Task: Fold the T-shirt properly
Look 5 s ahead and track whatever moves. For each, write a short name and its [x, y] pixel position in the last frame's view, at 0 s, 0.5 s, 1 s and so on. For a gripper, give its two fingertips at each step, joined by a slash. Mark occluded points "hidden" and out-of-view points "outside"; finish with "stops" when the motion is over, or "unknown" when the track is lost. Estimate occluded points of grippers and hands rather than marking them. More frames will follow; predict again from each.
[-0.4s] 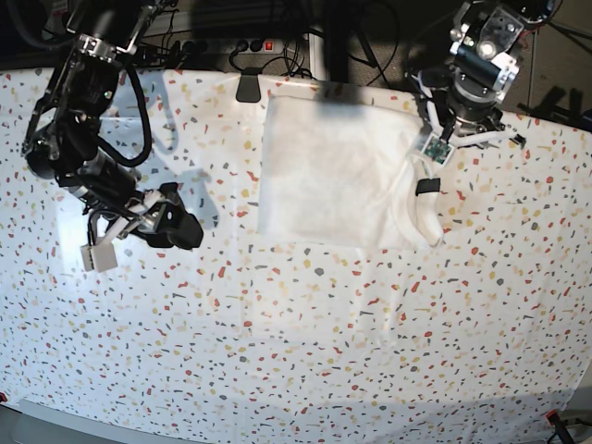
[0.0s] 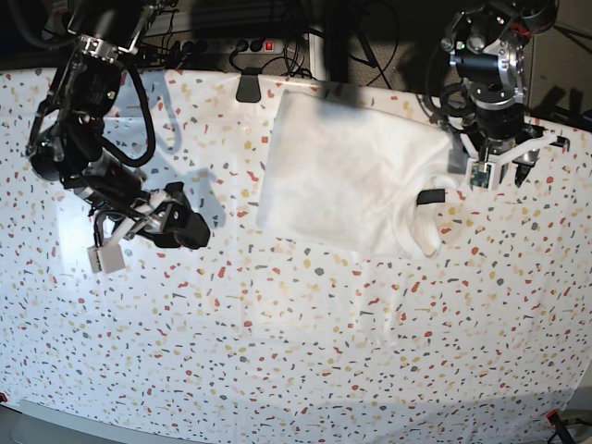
white T-shirt: [352, 174] [342, 182] [332, 191] [326, 200] [325, 206] stops
robot's left gripper: [516, 185]/[498, 181] [445, 158]/[445, 158] [433, 181]/[433, 181] [381, 246]/[381, 246] [385, 296]/[384, 296] [402, 278]/[402, 278] [457, 173]/[457, 173] [453, 67]/[453, 67] [474, 55]/[474, 55] outside outside
robot's right gripper: [205, 251]/[181, 258] [298, 262]/[298, 262] [278, 240]/[278, 240] [285, 193]/[284, 193] [270, 204]/[269, 204] [182, 200]/[181, 200] [152, 122]/[151, 123] [172, 31]/[171, 31] [174, 20]/[173, 20] outside outside

